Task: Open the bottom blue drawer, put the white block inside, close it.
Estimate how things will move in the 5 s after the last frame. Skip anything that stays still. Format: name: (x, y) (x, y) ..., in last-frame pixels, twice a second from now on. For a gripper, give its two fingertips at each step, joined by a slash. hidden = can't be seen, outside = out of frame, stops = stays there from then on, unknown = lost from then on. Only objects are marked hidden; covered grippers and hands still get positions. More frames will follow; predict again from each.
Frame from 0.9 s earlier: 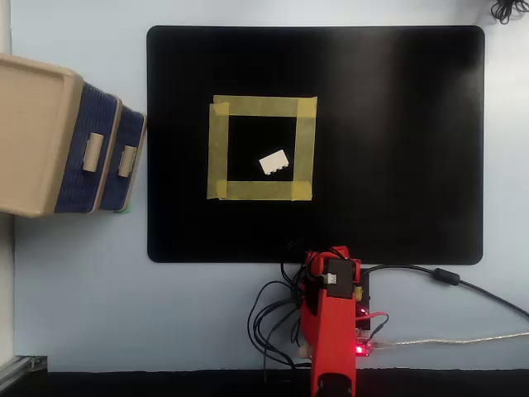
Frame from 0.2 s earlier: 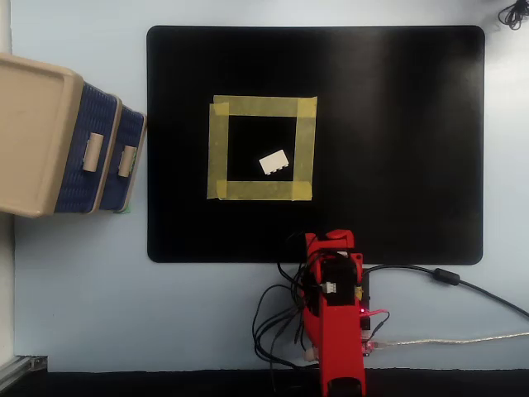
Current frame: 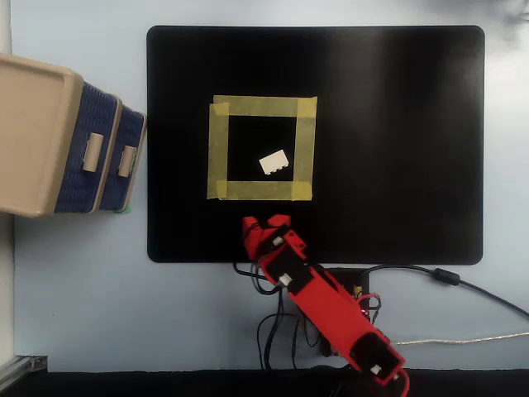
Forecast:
blue lower drawer: (80, 151) (80, 151) (80, 151) (90, 153) (130, 164) (151, 170) stops
white block: (274, 162) (274, 162) (274, 162) (274, 162) (274, 162) (274, 162) (274, 162) hidden hidden hidden (224, 149)
red gripper: (246, 218)/(268, 221) (160, 179)/(177, 181) (121, 157)/(132, 161) (129, 156)/(137, 161) (174, 166)/(180, 172) (226, 171)/(231, 176) (257, 166)/(267, 163) (264, 164)/(282, 156) (265, 166)/(284, 157) (265, 166)/(284, 158) (228, 155)/(253, 157)

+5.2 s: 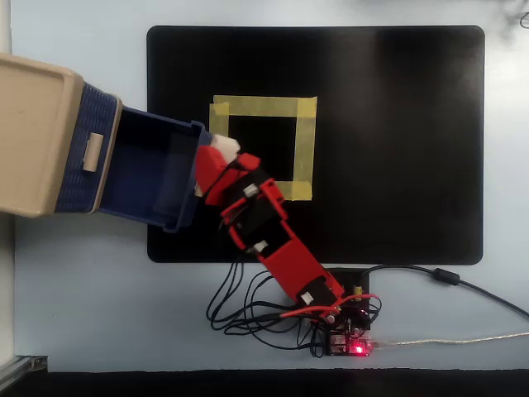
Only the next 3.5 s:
blue lower drawer: (151, 170) (151, 170) (151, 170) (137, 166) (80, 151) stops
white block: (224, 149) (150, 159) (183, 155) (183, 155) hidden hidden hidden hidden
red gripper: (206, 148)/(235, 157) (130, 163)/(156, 161) (166, 179)/(196, 184) (187, 182)/(209, 177) (136, 155)/(157, 159) (222, 170)/(240, 171) (308, 250)/(321, 246) (312, 256)/(323, 253)

